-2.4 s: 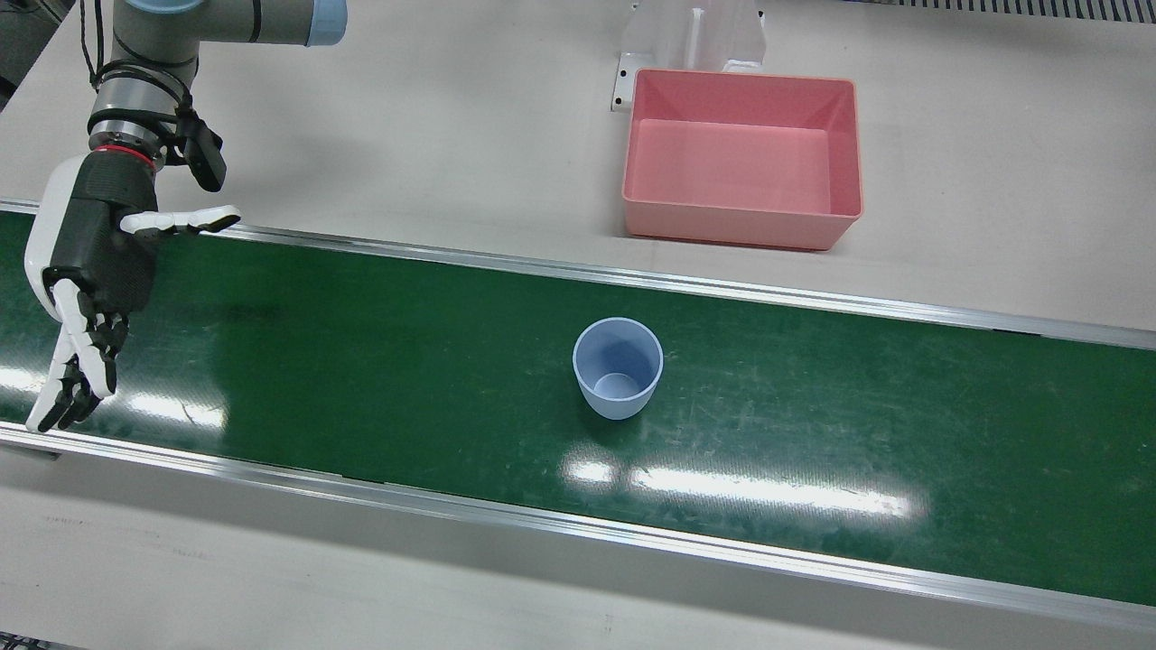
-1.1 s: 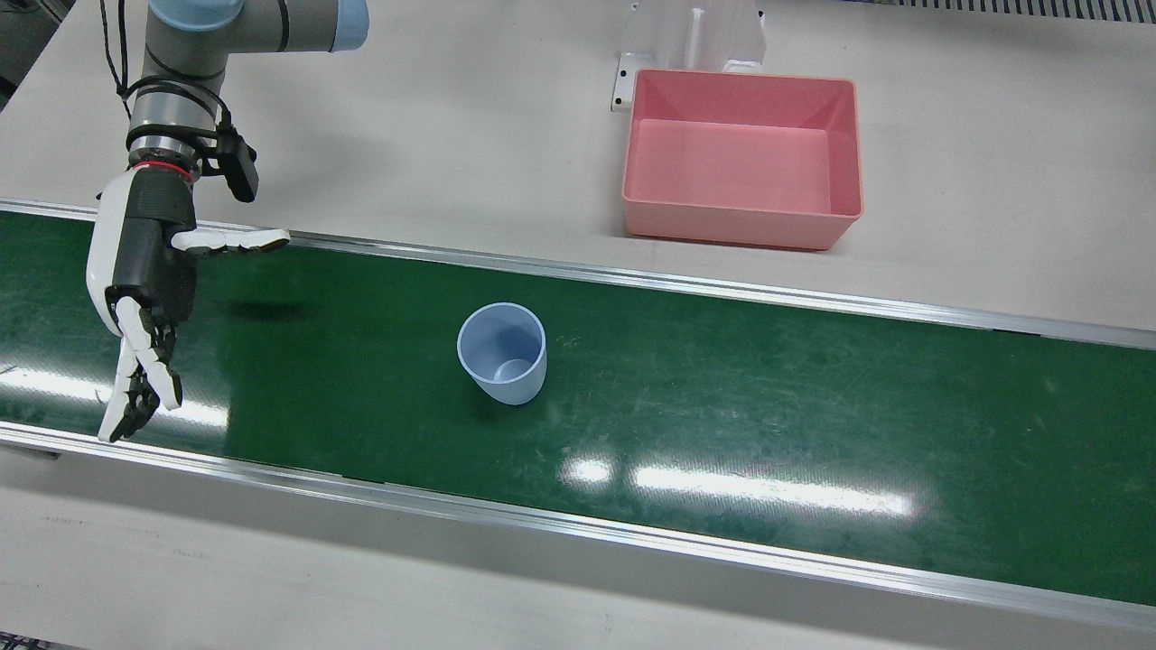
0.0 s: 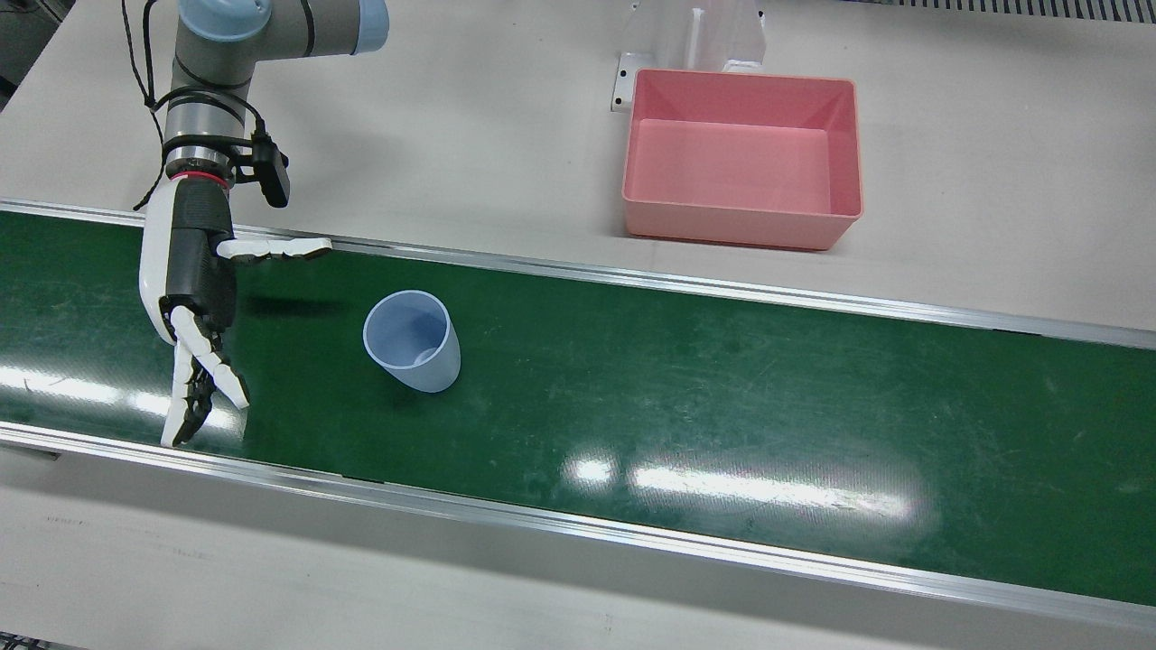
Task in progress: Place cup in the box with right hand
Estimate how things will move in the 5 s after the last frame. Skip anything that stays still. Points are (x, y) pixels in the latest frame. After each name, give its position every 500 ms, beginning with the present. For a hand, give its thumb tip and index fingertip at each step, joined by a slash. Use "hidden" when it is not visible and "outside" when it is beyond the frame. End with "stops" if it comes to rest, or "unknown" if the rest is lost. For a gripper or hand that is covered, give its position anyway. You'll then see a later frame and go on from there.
light blue plastic cup: (412, 341) (373, 336) (335, 331) (310, 323) (312, 298) (435, 193) (558, 88) (628, 52) (653, 75) (669, 81) (679, 78)
five-fingered robot hand: (331, 246)/(244, 404) (342, 253)/(261, 409) (354, 261)/(277, 413) (351, 282)/(301, 399) (366, 283)/(345, 363) (480, 179)/(482, 239) (593, 75)/(618, 115) (656, 38)/(691, 73) (677, 58)/(709, 101) (687, 54)/(721, 122) (692, 37)/(731, 138)

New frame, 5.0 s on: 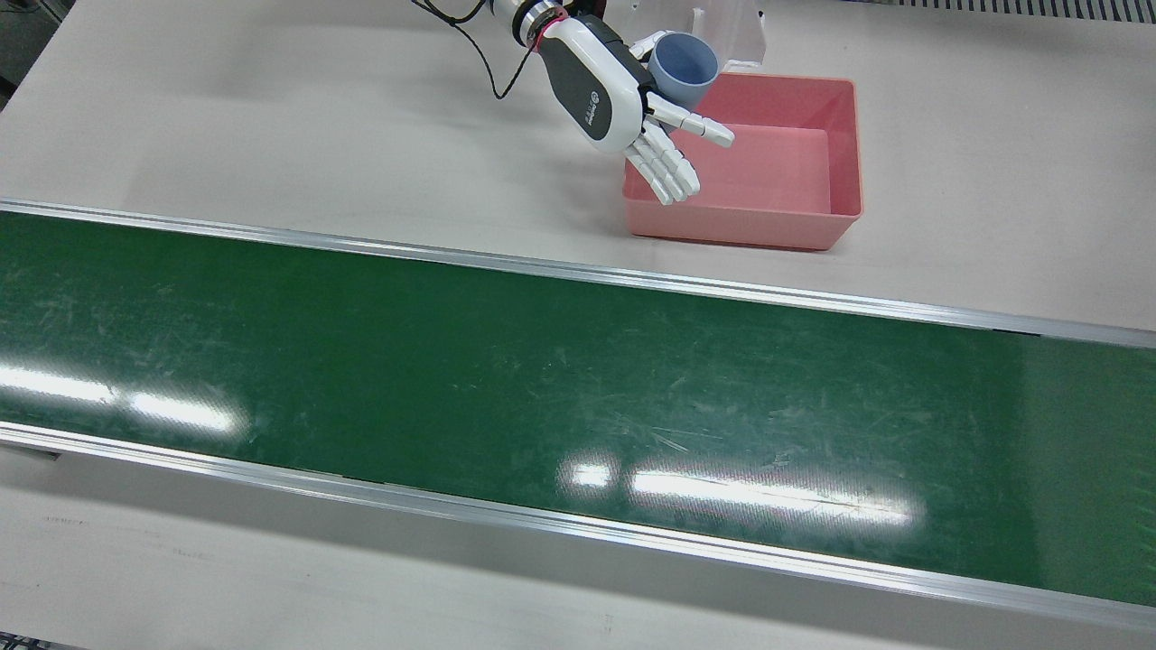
light blue plastic cup: (679, 78) (709, 110) (738, 143) (768, 175) (777, 180) stops
five-fingered robot hand: (692, 36)/(732, 139) (691, 26)/(729, 141) (689, 15)/(726, 144) (688, 5)/(723, 146) (638, 21)/(680, 130) (582, 40)/(632, 111) (540, 54)/(596, 97) outside outside outside outside

